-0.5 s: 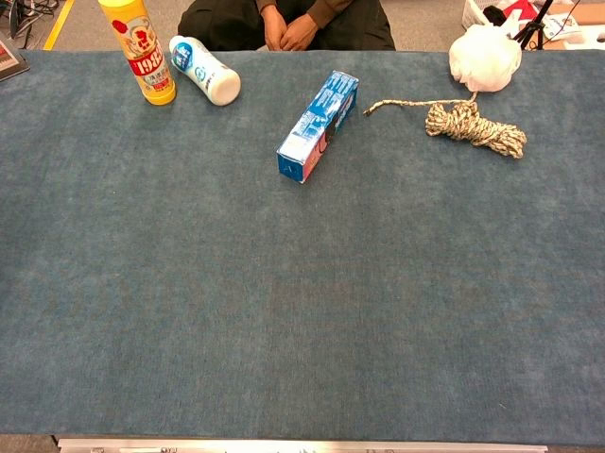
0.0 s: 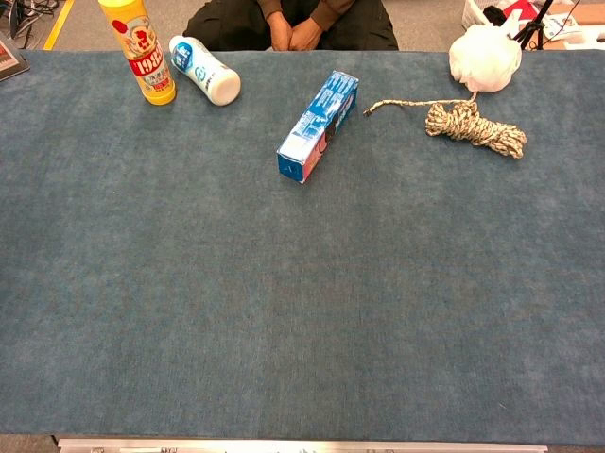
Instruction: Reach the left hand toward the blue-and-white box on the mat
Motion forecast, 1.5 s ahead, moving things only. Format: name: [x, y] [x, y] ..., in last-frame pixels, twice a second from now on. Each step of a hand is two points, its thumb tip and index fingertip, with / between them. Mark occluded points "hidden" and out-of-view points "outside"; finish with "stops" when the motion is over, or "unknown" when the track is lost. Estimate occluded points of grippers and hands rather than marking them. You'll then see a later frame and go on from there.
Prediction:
five-fingered robot hand: outside [54, 191]/[76, 102] [142, 202]/[194, 135] [178, 209]/[243, 144]

